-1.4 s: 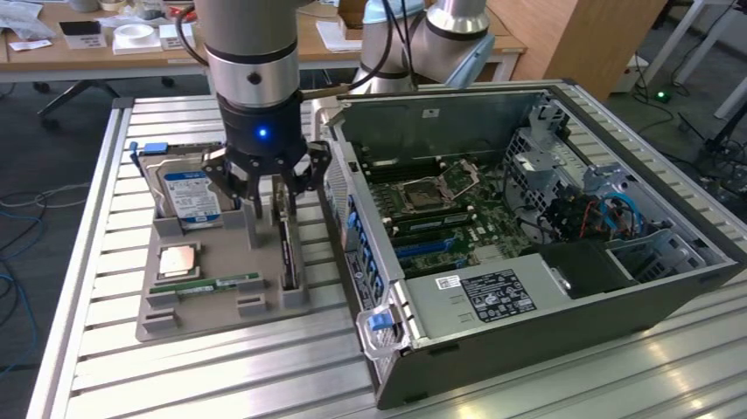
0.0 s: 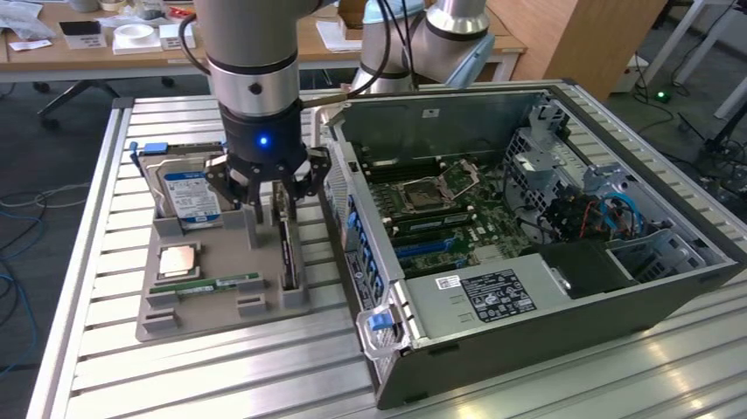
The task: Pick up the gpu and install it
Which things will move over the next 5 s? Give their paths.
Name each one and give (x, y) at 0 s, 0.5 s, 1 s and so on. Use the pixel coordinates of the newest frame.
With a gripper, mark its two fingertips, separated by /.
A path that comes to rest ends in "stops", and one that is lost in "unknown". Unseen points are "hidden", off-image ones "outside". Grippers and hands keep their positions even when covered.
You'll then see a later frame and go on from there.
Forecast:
gripper: (291, 216)/(261, 219) (292, 219)/(262, 222) (292, 221)/(262, 225) (293, 222)/(263, 225) (294, 222)/(265, 226) (296, 224)/(267, 227) (296, 226)/(267, 229) (297, 230)/(268, 233) (297, 233)/(268, 236) stops

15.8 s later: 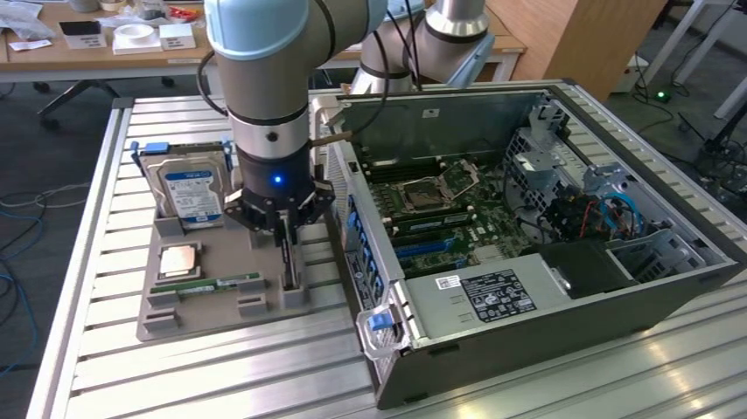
black graphics card: (285, 235) (284, 230) (284, 224) (283, 215) (281, 205) (280, 196) (279, 185) (278, 175) (278, 164) (278, 154) (277, 145)
gripper: (291, 241)/(279, 243) (291, 237)/(279, 238) (291, 229)/(278, 231) (290, 219)/(277, 221) (289, 208)/(275, 209) (288, 197)/(274, 198) (287, 186)/(273, 188) (286, 175)/(272, 176) (286, 165)/(271, 166) (285, 157)/(270, 158) (285, 148)/(269, 149)

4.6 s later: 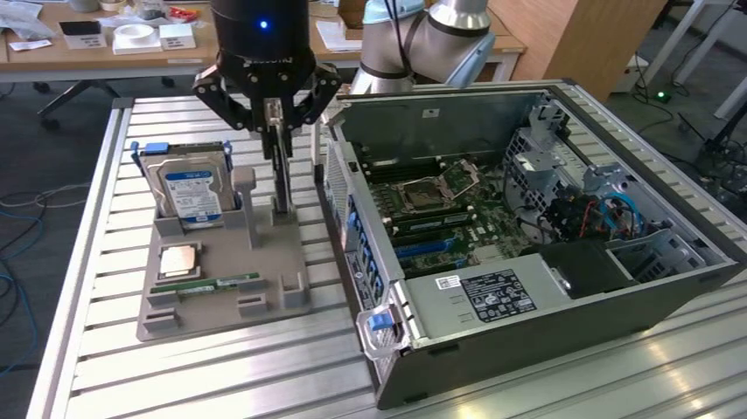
black graphics card: (278, 152) (277, 143) (276, 135) (275, 128) (275, 124) (275, 121) (275, 120) (278, 119) (282, 118) (286, 118) (292, 116)
gripper: (285, 155)/(269, 157) (284, 146)/(268, 148) (284, 138)/(268, 139) (283, 131)/(267, 133) (283, 127)/(266, 128) (283, 125)/(266, 126) (283, 125)/(266, 126) (286, 124)/(269, 125) (289, 123)/(272, 124) (292, 122)/(276, 123) (296, 121)/(280, 122)

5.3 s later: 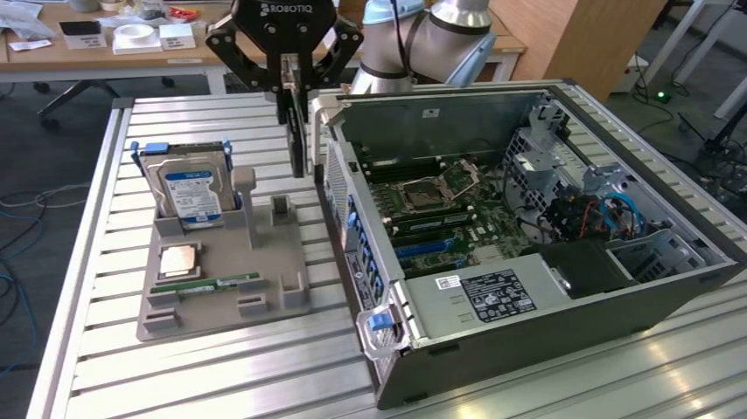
black graphics card: (295, 115) (304, 114) (312, 113) (319, 112) (327, 111) (335, 110) (345, 108) (355, 107) (365, 106) (376, 106) (386, 105)
gripper: (301, 120)/(284, 121) (307, 118)/(291, 119) (315, 116)/(299, 117) (322, 115)/(306, 116) (329, 113)/(313, 114) (336, 112)/(321, 113) (346, 110)/(331, 111) (356, 109)/(341, 110) (365, 108)/(351, 109) (375, 107)/(361, 108) (386, 105)/(371, 106)

